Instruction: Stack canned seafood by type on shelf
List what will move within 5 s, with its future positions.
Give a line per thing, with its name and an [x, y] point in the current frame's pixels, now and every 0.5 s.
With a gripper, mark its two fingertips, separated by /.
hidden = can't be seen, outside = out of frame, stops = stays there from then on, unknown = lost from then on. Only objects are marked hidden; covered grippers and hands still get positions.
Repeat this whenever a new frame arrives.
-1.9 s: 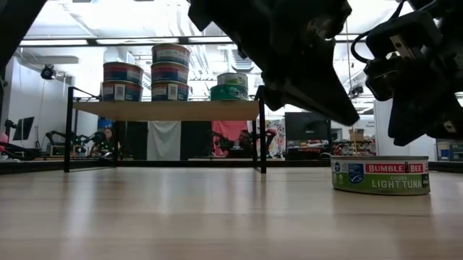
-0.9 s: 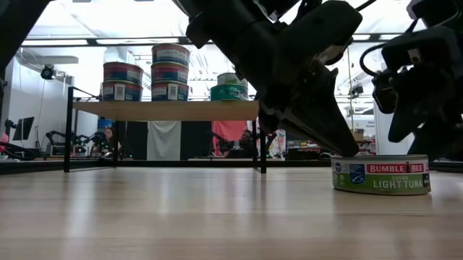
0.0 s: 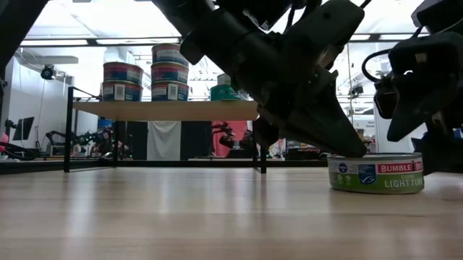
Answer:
green Bumble Bee tuna can: [376, 173] [371, 157] [357, 150] [331, 90] [297, 33] [259, 18] [245, 37] [237, 61] stops
robot's left gripper: [358, 159]/[358, 159] [356, 162]/[356, 162] [336, 171]/[336, 171] [298, 111]/[298, 111] outside outside outside outside outside outside [216, 8]/[216, 8]
robot's right gripper: [394, 144]/[409, 179] [382, 147]/[393, 183] [377, 151]/[377, 173] [363, 115]/[363, 131] [304, 20]/[306, 36] [261, 5]/[263, 19] [241, 38]/[244, 48] [237, 51]/[240, 60] [238, 56]/[242, 65] [238, 54]/[243, 69] [237, 52]/[242, 67]

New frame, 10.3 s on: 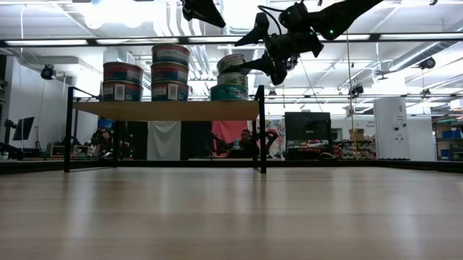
robot's left gripper: [223, 25]/[223, 25] [223, 25]/[223, 25] [223, 25]/[223, 25] [223, 25]/[223, 25] [221, 26]/[221, 26] outside outside outside outside outside outside
robot's right gripper: [234, 45]/[240, 64] [235, 47]/[242, 67] [235, 47]/[242, 66] [236, 46]/[242, 65] [247, 4]/[251, 33] outside/[291, 9] outside/[289, 4] outside/[290, 12] stops

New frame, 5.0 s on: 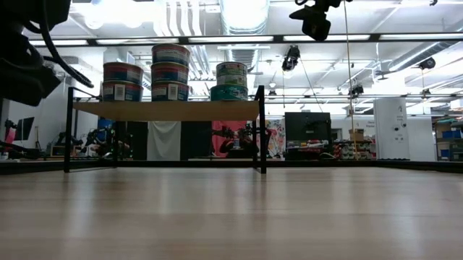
blue and pink salmon can: hidden [1, 168] [2, 168] [4, 168] [105, 170] stops
robot's left gripper: outside [10, 154]/[10, 154] outside outside [126, 91]/[126, 91] outside outside [122, 22]/[122, 22] [105, 76]/[105, 76] [104, 84]/[104, 84] [92, 103]/[99, 95]
robot's right gripper: outside/[290, 15] outside/[290, 15] [295, 0]/[292, 23] [296, 6]/[294, 29] [296, 6]/[295, 29] [327, 30]/[327, 56] [304, 1]/[305, 33] [246, 3]/[255, 34] [171, 75]/[178, 85] [172, 119]/[172, 119] [146, 125]/[146, 126]

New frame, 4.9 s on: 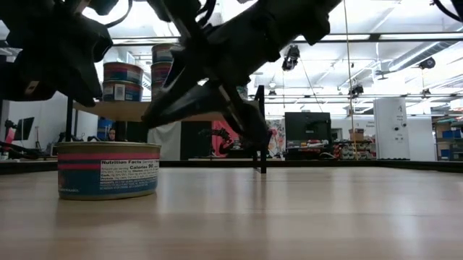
blue and pink salmon can: [109, 170] [106, 170] [111, 168] [113, 165] [132, 148] [125, 147] [119, 147] [116, 147] [116, 146] [113, 146] [107, 146]
robot's left gripper: [92, 104]/[96, 99] [90, 115]/[107, 93] [70, 112]/[94, 75] [71, 109]/[96, 66] [77, 142]/[107, 100] [95, 117]/[122, 70] [93, 113]/[119, 66] [97, 110]/[122, 54] [106, 115]/[128, 64] [81, 124]/[89, 76] [80, 149]/[111, 99]
robot's right gripper: [144, 118]/[145, 118] [148, 147]/[148, 148] [154, 154]/[155, 155] [157, 157]/[157, 158] [169, 171]/[169, 172] [148, 151]/[149, 151] [148, 150]/[149, 150] [139, 141]/[140, 142] [144, 145]/[145, 146] [173, 126]/[174, 126] [201, 114]/[201, 115]

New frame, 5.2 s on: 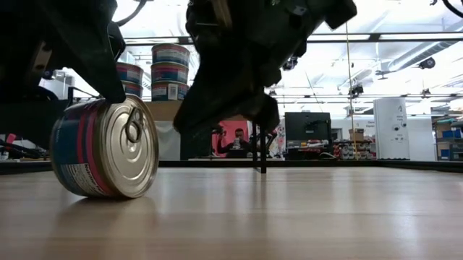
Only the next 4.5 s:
blue and pink salmon can: [104, 147] [115, 147] [141, 148] [135, 147] [128, 146] [122, 145] [123, 146] [116, 146] stops
robot's left gripper: [81, 156]/[116, 101] [86, 171]/[119, 137] [111, 137]/[127, 132] [85, 70]/[95, 59] [76, 2]/outside [73, 52]/[101, 7] [88, 49]/[104, 15] [104, 40]/[106, 5] [89, 90]/[87, 67] [96, 86]/[95, 64]
robot's right gripper: [182, 125]/[182, 125] [181, 133]/[181, 134] [186, 134]/[186, 134] [179, 137]/[179, 137] [158, 120]/[158, 120] [137, 96]/[137, 96] [151, 114]/[151, 114] [155, 119]/[155, 119] [159, 136]/[159, 136] [159, 144]/[159, 144]

